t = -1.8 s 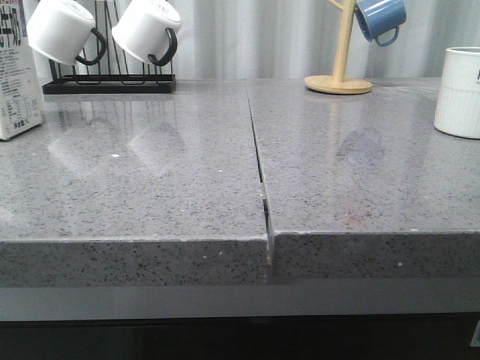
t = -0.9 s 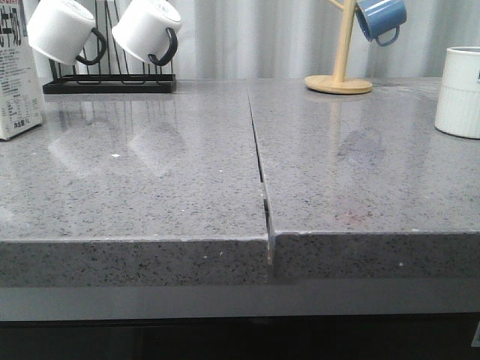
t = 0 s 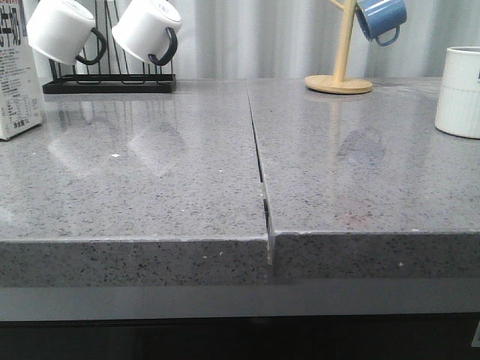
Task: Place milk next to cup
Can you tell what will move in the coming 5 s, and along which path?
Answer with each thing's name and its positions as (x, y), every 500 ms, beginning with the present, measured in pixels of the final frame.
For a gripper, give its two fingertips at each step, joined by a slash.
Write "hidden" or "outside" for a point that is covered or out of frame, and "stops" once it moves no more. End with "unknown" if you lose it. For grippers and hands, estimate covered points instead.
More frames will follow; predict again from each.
white HOME mug: (469, 93) (469, 93) (469, 93) (469, 93) (399, 95) (329, 97) (259, 99) (255, 102) stops
robot's right gripper: outside outside outside outside outside (370, 63)/(373, 63) (293, 106)/(296, 106) (286, 111)/(314, 109) (365, 68)/(379, 67) outside outside

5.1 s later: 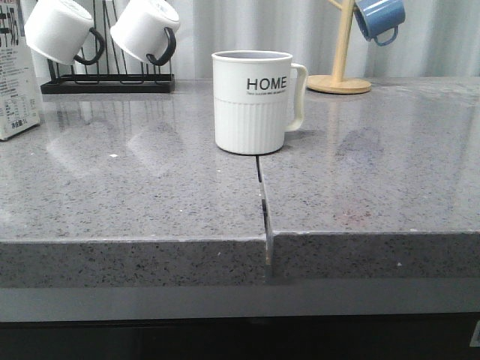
blue and white milk carton: (11, 69) (11, 69) (11, 69) (11, 69) (11, 69) (17, 59) (61, 40) (140, 61) (164, 69) (168, 71) (170, 71)
robot's left gripper: outside outside outside outside outside outside/(3, 17) outside outside (151, 17)/(192, 8) (139, 14)/(197, 3) outside

